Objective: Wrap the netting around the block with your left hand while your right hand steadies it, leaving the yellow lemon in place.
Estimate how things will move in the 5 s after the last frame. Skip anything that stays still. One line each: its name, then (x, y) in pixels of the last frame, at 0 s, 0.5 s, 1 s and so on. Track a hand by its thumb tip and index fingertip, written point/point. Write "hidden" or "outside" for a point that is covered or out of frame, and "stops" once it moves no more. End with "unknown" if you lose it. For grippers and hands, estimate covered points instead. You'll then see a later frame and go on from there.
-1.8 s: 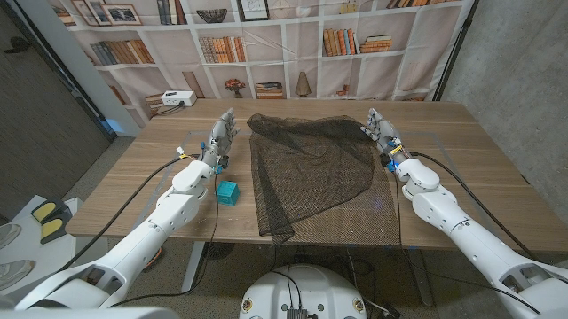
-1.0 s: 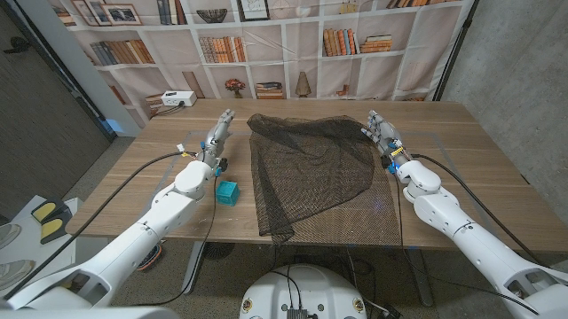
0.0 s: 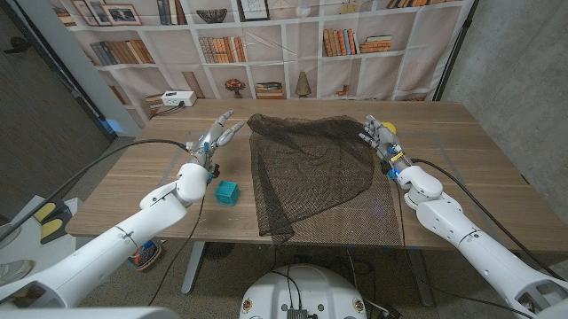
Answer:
left robot hand: (243, 122)/(233, 111) (249, 128)/(237, 112) (250, 136)/(236, 114) (252, 143)/(234, 120) (251, 154)/(231, 130) (250, 165)/(227, 141) (250, 175)/(225, 152) (247, 183)/(224, 163) (242, 189)/(223, 172) (239, 191)/(223, 176) (237, 192)/(223, 178)
right robot hand: (359, 135)/(367, 117) (359, 136)/(367, 118) (358, 134)/(365, 117) (356, 133)/(362, 116) (355, 133)/(361, 116) (354, 133)/(360, 117) stops

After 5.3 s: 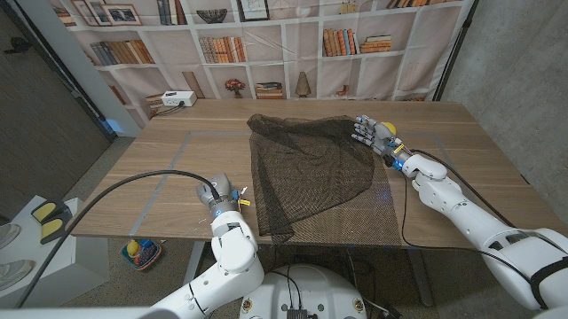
teal block: (226, 192) (221, 180) (220, 162) (219, 144) (232, 130) (246, 123) (260, 121) (275, 122) (287, 129) (299, 136) (304, 143)
left robot hand: (236, 192)/(223, 178) (233, 181)/(218, 166) (233, 164)/(220, 148) (233, 148)/(221, 131) (245, 136)/(234, 120) (258, 130)/(251, 113) (271, 129)/(267, 113) (285, 131)/(282, 115) (296, 138)/(296, 122) (308, 145)/(309, 129) (312, 152)/(313, 137)
right robot hand: (351, 136)/(357, 120) (351, 134)/(356, 118) (351, 126)/(357, 109) (351, 118)/(358, 101) (354, 113)/(359, 97) (356, 111)/(362, 94) (356, 110)/(363, 92) (357, 109)/(364, 92) stops

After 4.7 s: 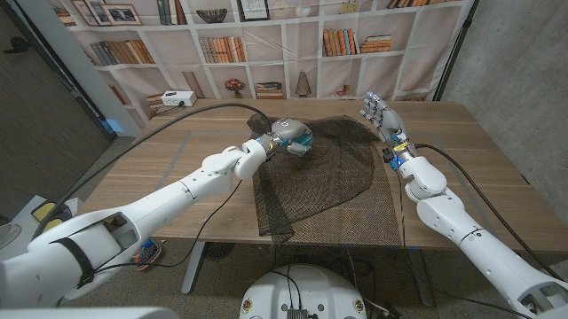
teal block: (302, 138) (305, 146) (306, 150) stops
left robot hand: (311, 148)/(311, 132) (313, 155)/(314, 140) (313, 157)/(317, 143) (314, 160)/(321, 144) (314, 159)/(321, 140) (307, 149)/(311, 129) (287, 136)/(288, 114) (266, 128)/(264, 106) (252, 122)/(248, 100) (256, 123)/(251, 101) (265, 128)/(264, 105)

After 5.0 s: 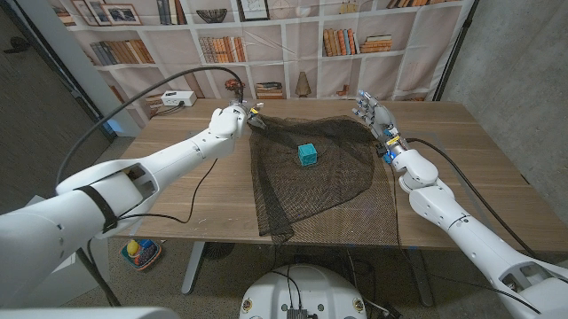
left robot hand: (265, 128)/(264, 105) (271, 134)/(272, 110) (271, 134)/(273, 118) (272, 131)/(274, 119) (282, 118)/(284, 108) (300, 113)/(304, 105) (319, 121)/(325, 112) (330, 135)/(337, 129) (332, 146)/(345, 135) (333, 158)/(354, 140) (344, 159)/(363, 138)
right robot hand: (352, 110)/(359, 91) (353, 110)/(359, 91) (354, 110)/(360, 92) (356, 111)/(362, 93) (357, 112)/(364, 94) (360, 113)/(367, 95) (364, 114)/(371, 96) (366, 114)/(374, 97) (366, 114)/(374, 97) stops

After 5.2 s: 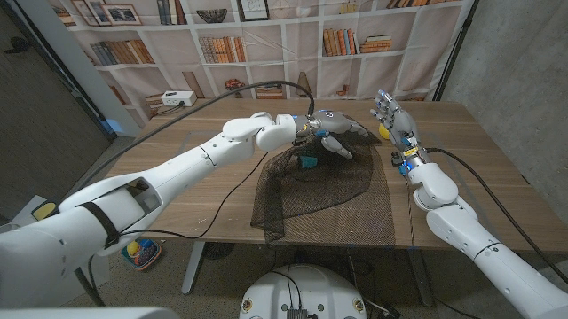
black mesh netting: (326, 185) (326, 185) (326, 185) (326, 185) (326, 185) (326, 185) (327, 186) (326, 184) (326, 180) (325, 176) (318, 170)
left robot hand: (351, 157)/(367, 136) (359, 168)/(375, 150) (361, 182)/(377, 165) (363, 193)/(380, 179) (365, 200)/(384, 184) (367, 206)/(389, 190) (371, 200)/(383, 193) (367, 188)/(375, 184) (356, 165)/(365, 158) (345, 142)/(355, 132) (329, 126)/(338, 115)

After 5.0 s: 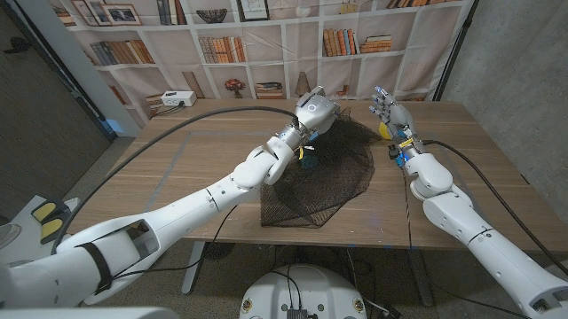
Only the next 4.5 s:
left robot hand: (329, 126)/(338, 115) (309, 120)/(317, 107) (291, 123)/(296, 109) (284, 130)/(286, 109) (280, 138)/(285, 106) (293, 141)/(300, 111) (305, 154)/(316, 127) (305, 170)/(320, 147) (298, 182)/(315, 162) (296, 194)/(314, 176)
right robot hand: (369, 107)/(376, 88) (364, 105)/(369, 86) (359, 103)/(365, 84) (358, 102)/(362, 83) (356, 101)/(361, 82) (356, 104)/(360, 85) (356, 108)/(361, 89) (357, 111)/(363, 91) (357, 113)/(363, 93) (357, 117)/(363, 97)

